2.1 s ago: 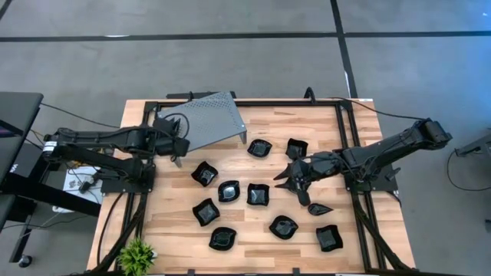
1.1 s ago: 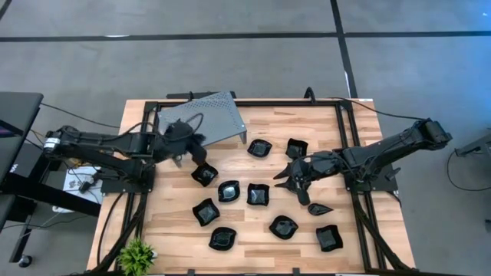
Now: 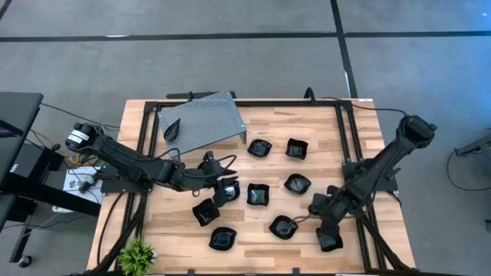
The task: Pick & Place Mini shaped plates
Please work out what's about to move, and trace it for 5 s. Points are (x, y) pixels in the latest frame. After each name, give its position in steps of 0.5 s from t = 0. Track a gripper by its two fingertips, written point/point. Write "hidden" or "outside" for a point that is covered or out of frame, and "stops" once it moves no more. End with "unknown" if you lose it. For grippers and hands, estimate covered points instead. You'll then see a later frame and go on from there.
black teardrop dish: (319, 209) hidden hidden hidden hidden (272, 202) (271, 202) (268, 201) (266, 200) (266, 199) (257, 189)
robot's left gripper: (237, 173)/(238, 177) (238, 173)/(239, 177) (239, 173)/(240, 177) (245, 194)/(245, 199) (260, 204)/(257, 213) (267, 203)/(264, 212) (266, 201)/(264, 209) (266, 200)/(265, 205) (264, 205)/(264, 206) (264, 207)/(264, 207) (259, 198)/(259, 198)
robot's right gripper: (322, 220)/(323, 216) (322, 217)/(322, 213) (321, 214)/(321, 214) (306, 215)/(306, 215) (280, 211)/(280, 211) (276, 215)/(276, 215) (273, 208)/(273, 208) (276, 205)/(276, 205) (273, 204)/(273, 204) (270, 205)/(268, 200) (287, 187)/(284, 179)

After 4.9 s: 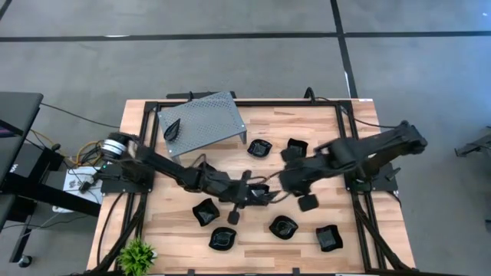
black teardrop dish: (268, 197) (215, 156) (178, 130) stops
robot's left gripper: (263, 204)/(263, 205) (209, 155)/(209, 155) (180, 132)/(181, 132) (169, 133)/(169, 133) (170, 136)/(170, 136) (173, 140)/(173, 140) (172, 138)/(172, 138) (169, 141)/(169, 142) (173, 140)/(173, 140) (175, 140)/(175, 141) (176, 136)/(176, 136)
robot's right gripper: (285, 190)/(282, 183) (279, 187)/(277, 181) (276, 177)/(274, 171) stops

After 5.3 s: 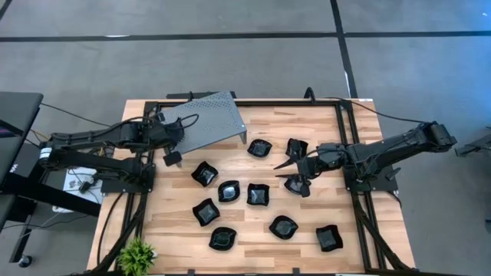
robot's left gripper: (177, 136)/(178, 137) (180, 136)/(181, 138) (186, 134)/(188, 138) (184, 135)/(184, 136) (172, 139)/(172, 140) (170, 137)/(170, 137) (173, 135)/(173, 135) (213, 153)/(213, 153) (221, 180)/(223, 184) (215, 178)/(217, 181) (207, 178)/(209, 181)

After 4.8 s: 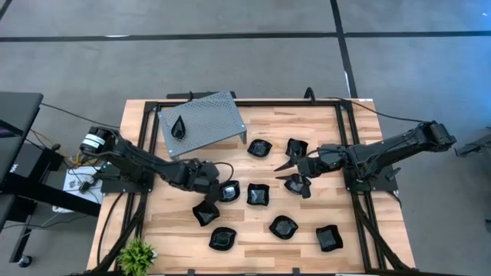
black square dish: (206, 173) (205, 163) (210, 140) (203, 126) (195, 124) (198, 128) stops
black square dish: (206, 212) (206, 212) (206, 212) (206, 212) (206, 212) (206, 212) (206, 212) (206, 212) (210, 211) (218, 183) (211, 142)
robot's left gripper: (212, 178)/(214, 181) (209, 182)/(209, 182) (234, 168)/(234, 168) (202, 136)/(202, 136) (195, 131)/(196, 132) (209, 137)/(211, 141) (219, 208)/(219, 212) (212, 219)/(213, 223) (211, 221)/(211, 223) (227, 206)/(227, 206) (203, 136)/(203, 136)

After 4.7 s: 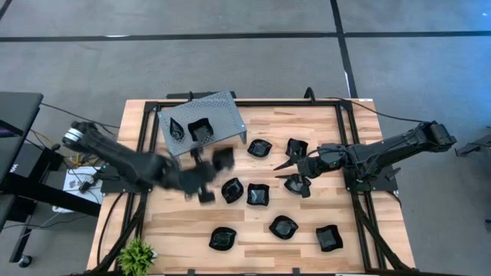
black square dish: (223, 159) (199, 128) stops
black square dish: (259, 195) (259, 195) (259, 195) (259, 195) (259, 195) (259, 195) (257, 196) (253, 198) (253, 198) (252, 202) (249, 204)
robot's left gripper: (223, 168)/(223, 168) (199, 136)/(199, 137) (201, 136)/(202, 137) (202, 132)/(204, 136) (218, 150)/(220, 155) (217, 168)/(218, 173) (220, 169)/(220, 174) (231, 194)/(231, 200) (234, 197)/(233, 204) (234, 200)/(232, 206) (240, 208)/(238, 215)
robot's right gripper: (275, 176)/(274, 170) (275, 177)/(274, 171) (274, 174)/(273, 168) (273, 174)/(272, 168) (258, 197)/(256, 188) (256, 213)/(255, 203) (258, 206)/(257, 203) (255, 211)/(255, 211) (255, 211)/(254, 206) (261, 208)/(261, 207) (259, 210)/(259, 210)

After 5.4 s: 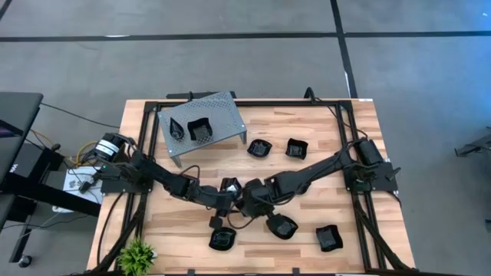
black square dish: (245, 202) (240, 199) (239, 199) (245, 193) (221, 143) (209, 135) (197, 127) stops
robot's left gripper: (242, 206)/(240, 212) (241, 210)/(241, 211) (240, 212)/(240, 212) (246, 205)/(246, 205) (223, 152)/(223, 152) (201, 132)/(201, 133) (200, 131)/(201, 134) (221, 156)/(222, 162) (230, 167)/(230, 172) (231, 165)/(231, 170) (235, 177)/(235, 182)
robot's right gripper: (256, 212)/(256, 212) (254, 207)/(254, 207) (252, 209)/(250, 204) (271, 189)/(268, 182) (281, 182)/(279, 175) (279, 172)/(278, 165) (279, 174)/(278, 167) (271, 169)/(271, 163) (290, 158)/(292, 153) (293, 158)/(295, 153) (285, 164)/(285, 163)

